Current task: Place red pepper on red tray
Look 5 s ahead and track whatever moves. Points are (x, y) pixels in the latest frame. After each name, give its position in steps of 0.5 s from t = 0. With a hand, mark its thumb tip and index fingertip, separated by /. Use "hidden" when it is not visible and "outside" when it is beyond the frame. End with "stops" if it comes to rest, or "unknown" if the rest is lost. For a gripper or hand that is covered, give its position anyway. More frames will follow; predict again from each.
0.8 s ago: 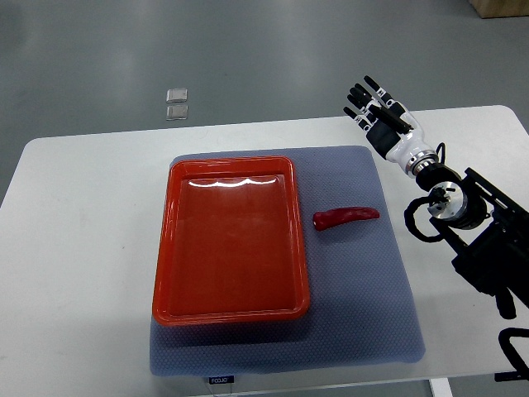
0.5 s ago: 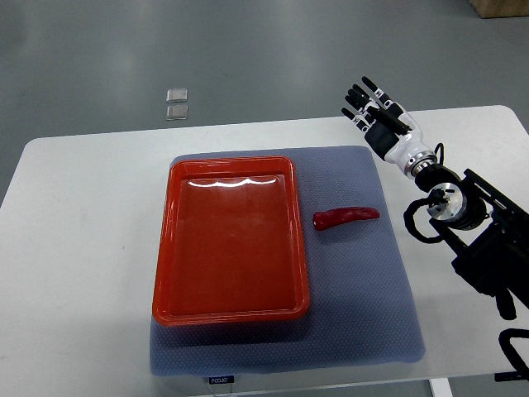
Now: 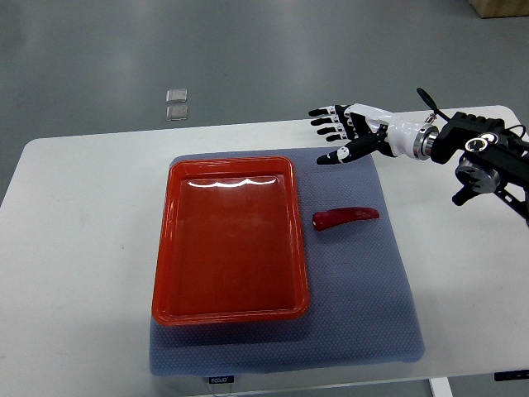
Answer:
red pepper: (345, 218) (345, 218) (345, 218) (345, 218) (346, 219) (352, 196) (327, 156) (256, 170) (231, 200) (244, 212) (248, 215)
black and white robot hand: (318, 161)/(310, 113) (334, 195)/(313, 149) (347, 223)/(316, 180) (344, 229)/(318, 196) (342, 228)/(322, 208) (347, 205)/(329, 189) (321, 165)/(301, 149) (251, 181)/(231, 167) (227, 210)/(208, 197) (240, 221)/(224, 208) (221, 203)/(203, 175)

